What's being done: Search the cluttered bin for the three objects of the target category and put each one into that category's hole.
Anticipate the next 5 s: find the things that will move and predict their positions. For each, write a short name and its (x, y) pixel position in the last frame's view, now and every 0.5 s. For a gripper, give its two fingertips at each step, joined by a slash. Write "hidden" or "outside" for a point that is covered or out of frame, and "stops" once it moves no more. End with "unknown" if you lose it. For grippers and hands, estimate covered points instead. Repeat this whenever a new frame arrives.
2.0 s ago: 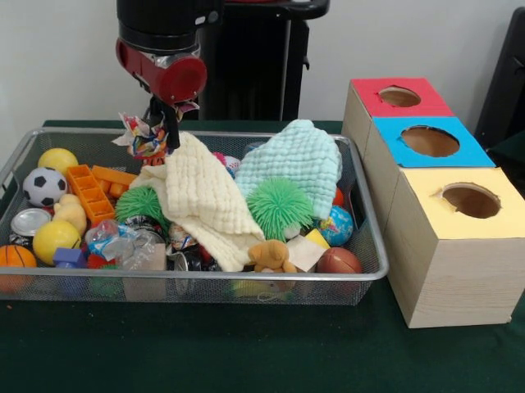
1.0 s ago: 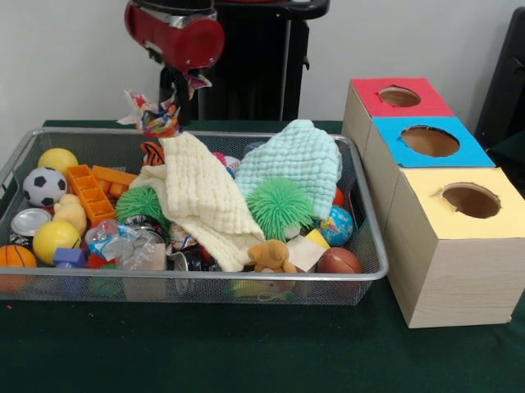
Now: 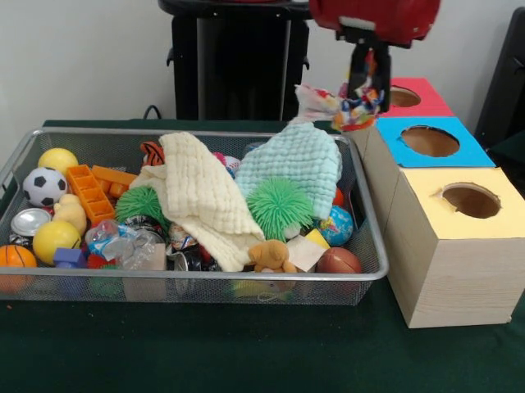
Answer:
colorful crumpled paper: (345, 101) (479, 120) (504, 146) (488, 168) (482, 184) (484, 191) (489, 190) (485, 186) (471, 186) stops
gripper: (366, 112)/(366, 112) (486, 134)/(486, 134) outside (517, 177)/(517, 177) (500, 199)/(500, 199) (493, 205)/(493, 205) (504, 203)/(504, 203) (496, 197)/(496, 197) (472, 201)/(472, 201) (475, 203)/(475, 203) (486, 208)/(453, 194)

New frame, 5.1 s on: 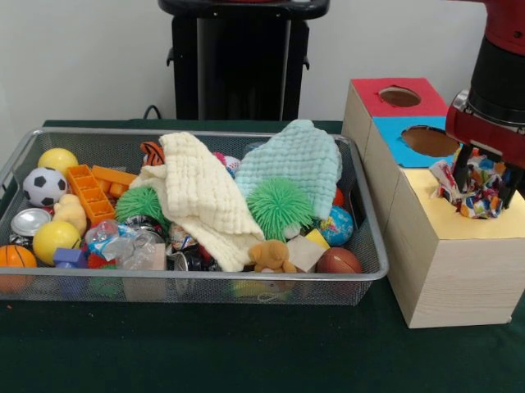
colorful crumpled paper: (472, 184) (481, 182) (482, 181) (482, 182) (482, 183) (481, 184) (481, 186) (481, 189) (475, 196) stops
gripper: (487, 207)/(454, 193) (504, 189)/(469, 175) (522, 150)/(485, 137) (494, 148)/(492, 147) (472, 158)/(472, 158) (466, 170)/(466, 170) (458, 182)/(458, 182) (461, 191)/(461, 191) (460, 217)/(460, 217) (446, 248)/(446, 248) (446, 246)/(446, 246)

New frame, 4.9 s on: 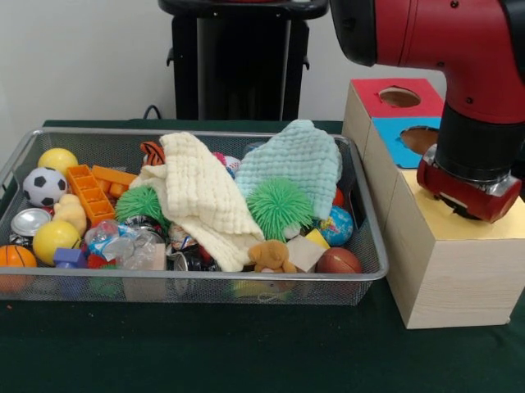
colorful crumpled paper: (472, 201) (474, 192) stops
gripper: (446, 246)/(446, 246) (457, 197)/(457, 197) (479, 137)/(479, 137) (439, 124)/(439, 124) (329, 128)/(329, 128) (242, 143)/(242, 143) (238, 158)/(238, 158) (267, 174)/(242, 156) (274, 188)/(250, 170) (289, 187)/(266, 170) (305, 166)/(284, 150)

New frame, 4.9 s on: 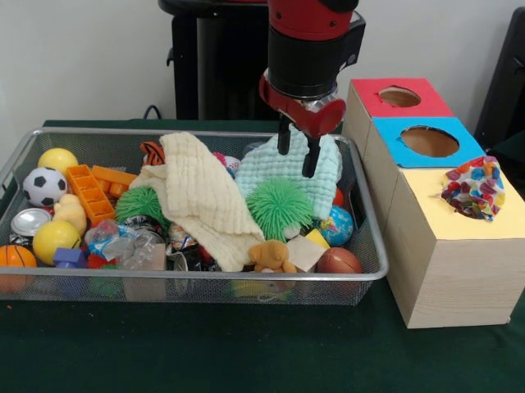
light blue cloth: (292, 169) (292, 169) (291, 175) (291, 185) (292, 181) (288, 168) (228, 161) (162, 148) (114, 149) (79, 194) (61, 211)
gripper: (302, 170)/(281, 154) (310, 175)/(290, 160) (314, 206)/(294, 192) (302, 217)/(288, 207) (299, 207)/(299, 207) (285, 150)/(285, 150) (214, 126)/(214, 126) (136, 92)/(136, 92) (79, 88)/(79, 88) (105, 132)/(87, 113) (149, 140)/(130, 123)

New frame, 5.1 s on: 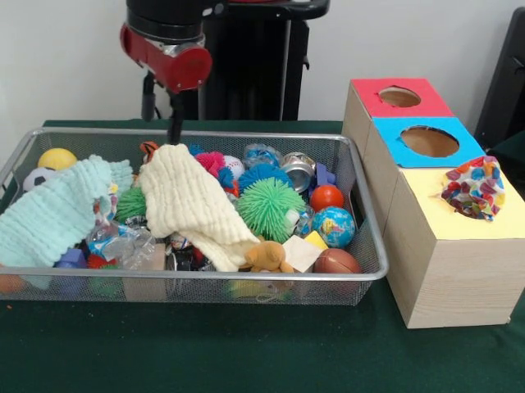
crushed clear plastic bottle: (262, 158) (262, 158) (262, 158) (262, 158) (262, 158) (261, 157) (259, 156) (245, 158) (232, 151) (212, 140) (188, 142)
crushed silver can: (297, 172) (297, 172) (297, 172) (297, 172) (296, 172) (295, 172) (294, 172) (280, 174) (252, 172) (243, 170) (241, 171)
orange striped tiger toy: (150, 156) (150, 156) (150, 156) (150, 156) (150, 156) (150, 156) (150, 156) (148, 157) (146, 157) (129, 160) (129, 160)
gripper: (161, 138)/(141, 122) (237, 138)/(214, 124) (277, 163)/(254, 151) (307, 188)/(285, 176) (326, 190)/(306, 178) (331, 182)/(312, 170) (330, 172)/(312, 160) (294, 174)/(279, 163) (254, 169)/(238, 158) (220, 154)/(203, 144) (200, 139)/(184, 129)

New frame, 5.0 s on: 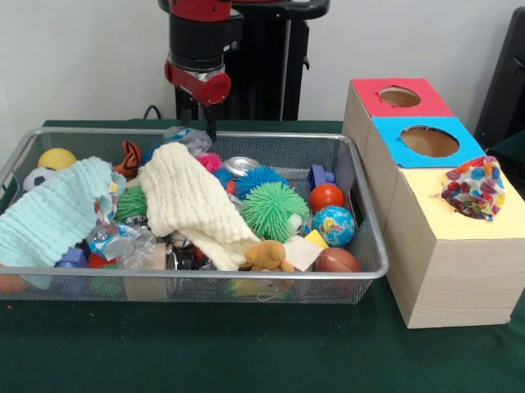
cream cloth: (196, 205) (195, 206) (194, 209) (194, 209) (195, 206) (195, 206) (195, 206) (195, 206) (196, 207) (205, 205) (213, 194)
crushed clear plastic bottle: (188, 142) (165, 151) (148, 158) (148, 155) (182, 145) (175, 141) (178, 140) stops
gripper: (200, 139)/(184, 129) (171, 133)/(155, 123) (138, 141)/(120, 131) (124, 156)/(105, 146) (159, 188)/(136, 181) (235, 209)/(210, 206) (268, 211)/(242, 206) (214, 195)/(190, 184) (158, 200)/(138, 188) (191, 205)/(174, 193) (241, 176)/(223, 167)

